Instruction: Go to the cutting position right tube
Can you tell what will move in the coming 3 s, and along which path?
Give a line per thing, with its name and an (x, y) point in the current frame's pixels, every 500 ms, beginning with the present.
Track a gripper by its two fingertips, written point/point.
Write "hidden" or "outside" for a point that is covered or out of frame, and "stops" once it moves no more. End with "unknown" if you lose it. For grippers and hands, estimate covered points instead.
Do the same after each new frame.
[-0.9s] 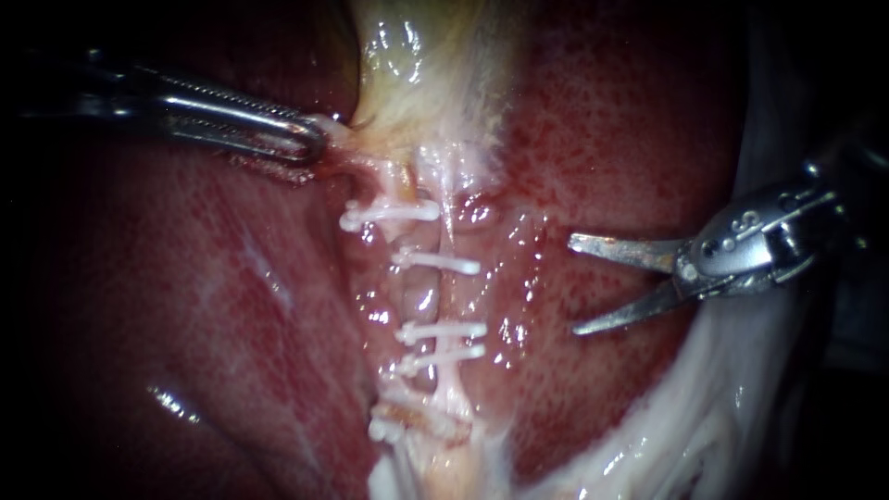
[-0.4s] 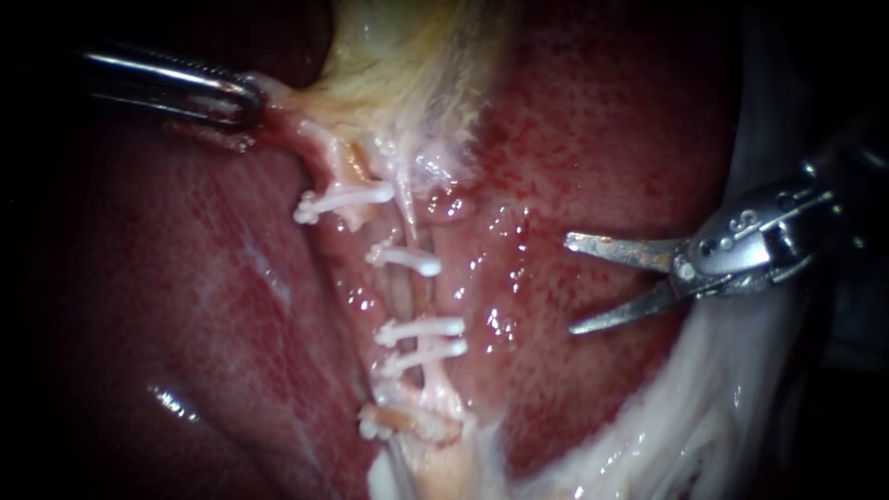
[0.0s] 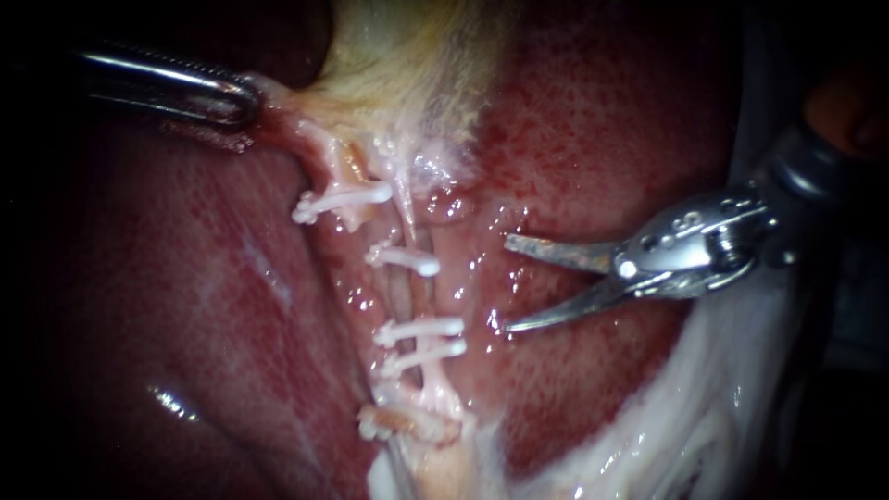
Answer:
thin pink tube with white clips: (425, 299) (425, 299) (422, 300) (418, 302) (409, 305) stops
right gripper: (506, 240)/(504, 329) (449, 264)/(446, 331) (412, 277)/(417, 340) (372, 287)/(383, 346) (322, 288)/(341, 344) (307, 295)/(329, 352) (301, 296)/(325, 353)

